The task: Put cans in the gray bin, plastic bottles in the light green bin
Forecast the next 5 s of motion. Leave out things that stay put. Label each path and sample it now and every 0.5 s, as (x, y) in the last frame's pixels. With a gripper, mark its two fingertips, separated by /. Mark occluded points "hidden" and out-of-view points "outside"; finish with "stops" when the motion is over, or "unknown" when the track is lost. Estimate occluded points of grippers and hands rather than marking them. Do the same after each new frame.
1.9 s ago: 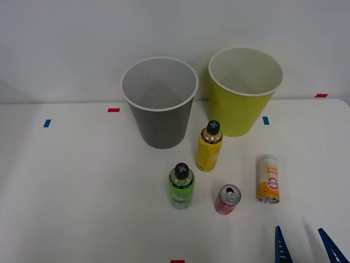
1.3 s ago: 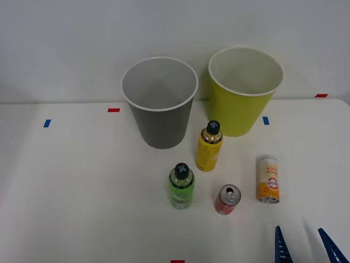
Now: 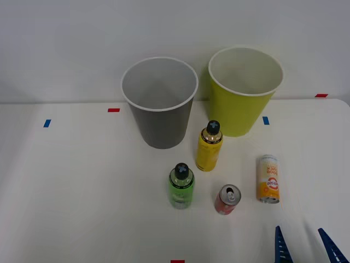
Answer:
robot's right gripper: (280, 229)/(319, 231) (280, 229)/(319, 232) (271, 226)/(311, 226) (270, 205)/(309, 201) (275, 183)/(311, 185) (269, 168)/(304, 171) (275, 155)/(310, 158) (273, 152)/(308, 157) (272, 153)/(308, 159) (267, 165)/(305, 174) (264, 166)/(302, 177)

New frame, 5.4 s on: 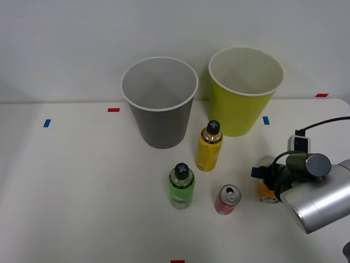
robot's right gripper: (261, 171)/(299, 179) (254, 165)/(290, 173) (251, 164)/(285, 175) (249, 158)/(282, 169) (253, 160)/(286, 170) (253, 164)/(288, 174) (252, 165)/(286, 174) (252, 165)/(285, 174) (259, 167)/(280, 172) (264, 170)/(275, 172) (262, 162)/(269, 164)

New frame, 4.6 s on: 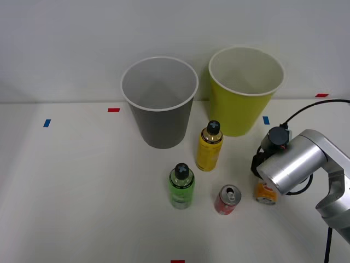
orange and white can: (268, 181) (270, 170) (277, 150) (291, 117) (290, 84) (264, 51) (216, 40) (176, 40) (164, 49) (156, 54) hidden
robot's right gripper: (264, 170)/(274, 172) (263, 159)/(269, 160) (276, 144)/(283, 145) (298, 106)/(305, 108) (295, 61)/(301, 64) (268, 26)/(273, 31) (213, 18)/(218, 21) (170, 19)/(175, 20) (156, 31)/(160, 31) (148, 36)/(154, 36) (129, 35)/(162, 36)

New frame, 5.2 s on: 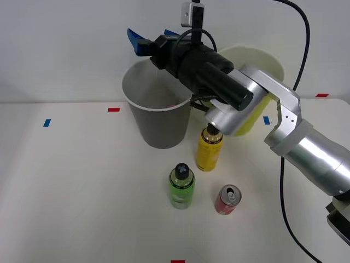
robot's right gripper: (130, 32)/(164, 32) (140, 27)/(173, 29) (187, 22)/(218, 28) (246, 37)/(274, 47) (282, 61)/(304, 80) (298, 86)/(321, 104) (315, 111)/(340, 126) (313, 147)/(337, 160) (296, 166)/(321, 173) (279, 186)/(311, 187) (252, 189)/(283, 185)

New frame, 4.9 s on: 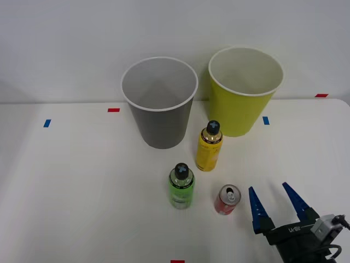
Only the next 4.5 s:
robot's right gripper: (254, 189)/(285, 185) (255, 195)/(288, 193) (275, 202)/(312, 204) (262, 215)/(299, 216) (263, 224)/(301, 223) (267, 234)/(306, 234) stops

